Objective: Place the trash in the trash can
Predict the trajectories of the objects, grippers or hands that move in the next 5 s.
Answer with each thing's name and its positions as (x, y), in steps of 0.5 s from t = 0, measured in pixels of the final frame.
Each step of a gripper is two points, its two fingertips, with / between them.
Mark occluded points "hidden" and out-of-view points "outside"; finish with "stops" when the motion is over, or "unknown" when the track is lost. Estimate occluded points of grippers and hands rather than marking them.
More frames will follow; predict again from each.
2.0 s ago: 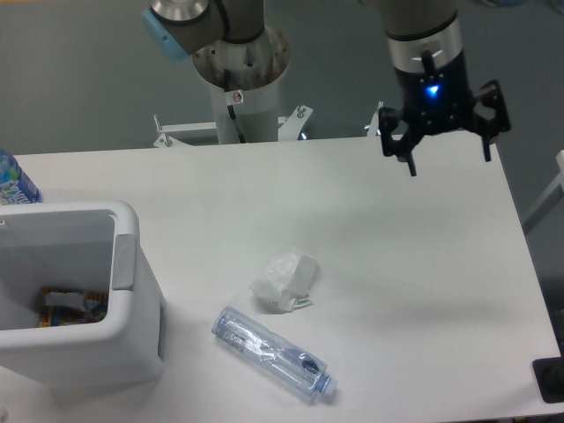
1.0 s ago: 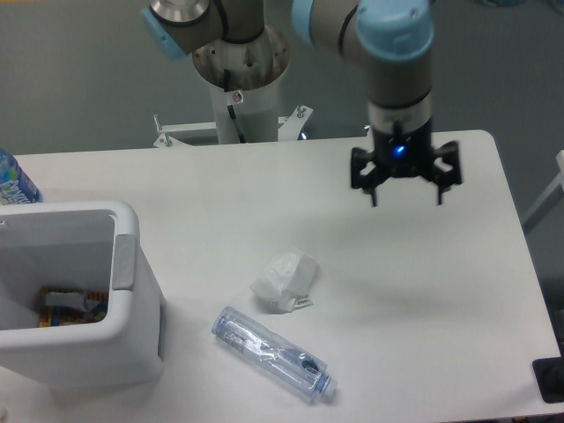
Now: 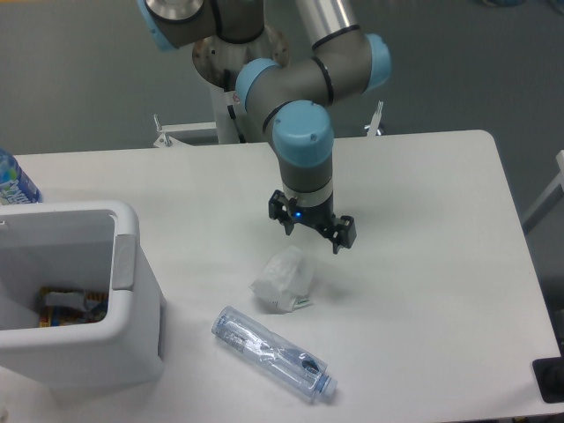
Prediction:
crumpled white plastic wrapper: (285, 281) (285, 281) (285, 281) (286, 283) (280, 297) (247, 313) (131, 305) (34, 280) (79, 296) stops
gripper: (336, 248)/(293, 231) (332, 262)/(290, 243) (328, 271)/(288, 254) (309, 266)/(309, 266) (308, 273)/(308, 273) (307, 269)/(307, 269) (159, 254)/(159, 254) (54, 231)/(37, 227) (103, 226)/(22, 207) (311, 248)/(252, 266) (361, 301)/(320, 331)

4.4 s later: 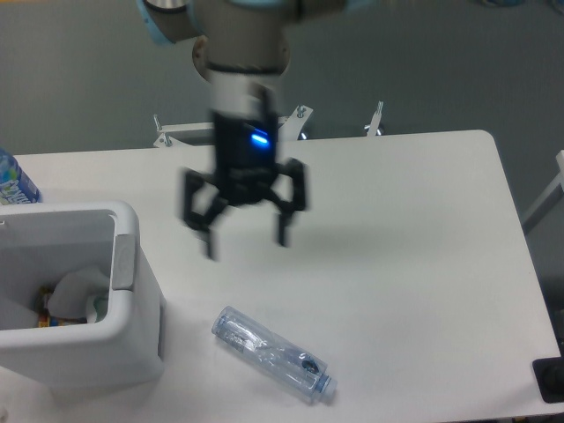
clear plastic bottle: (273, 353) (273, 353) (273, 353) (273, 353) (273, 353) (273, 353) (275, 350) (282, 335) (292, 323) (293, 279) (163, 264)
gripper: (272, 240)/(206, 250) (362, 290)/(319, 320) (367, 332)/(329, 364) (373, 366)/(339, 400) (365, 376)/(333, 408) (350, 383)/(325, 407) (338, 389)/(321, 404) (332, 394)/(325, 400) (351, 383)/(345, 389) (379, 326)/(369, 331) (198, 320)/(184, 322)

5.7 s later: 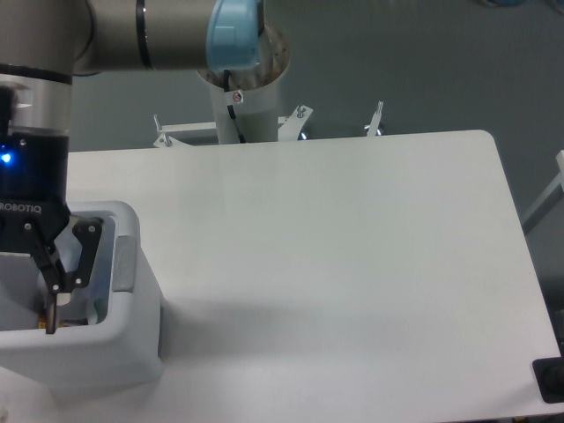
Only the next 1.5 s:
clear plastic bottle: (72, 271) (73, 312) stops
gripper: (54, 330)/outside (69, 308)/outside (275, 285)/(192, 308) (379, 269)/(308, 288)

